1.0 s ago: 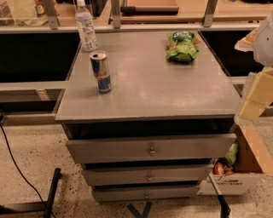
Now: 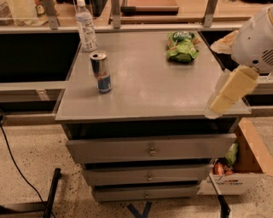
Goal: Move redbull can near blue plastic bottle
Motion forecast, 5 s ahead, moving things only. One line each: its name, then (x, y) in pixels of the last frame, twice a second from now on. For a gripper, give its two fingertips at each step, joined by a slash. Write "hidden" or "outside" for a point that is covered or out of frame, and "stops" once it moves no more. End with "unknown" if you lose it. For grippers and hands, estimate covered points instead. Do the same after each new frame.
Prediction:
robot gripper: (208, 115)/(211, 48) (178, 106)/(185, 47) (152, 100)/(160, 46) (136, 95)/(145, 47) (124, 93)/(135, 50) (115, 90)/(126, 47) (105, 86)/(117, 44) (97, 84)/(108, 45) (94, 83)/(102, 52) (98, 78)/(105, 60) (99, 77)/(105, 64)

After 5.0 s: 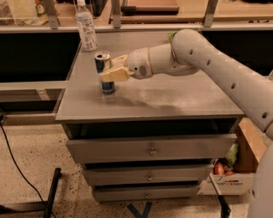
redbull can: (105, 72) (103, 68) (98, 56) (99, 37) (107, 29) (109, 28) (110, 29) (110, 31) (109, 35) (107, 37) (106, 39)
robot gripper: (99, 77)/(105, 64) (97, 73)/(103, 59) (92, 62)/(97, 46) (93, 42)/(99, 27) (101, 32)/(107, 21) (103, 30)/(109, 21) (102, 31)/(110, 23) (103, 33)/(110, 26) (103, 37)/(109, 29) (101, 39)/(108, 32) (100, 40)/(106, 33)

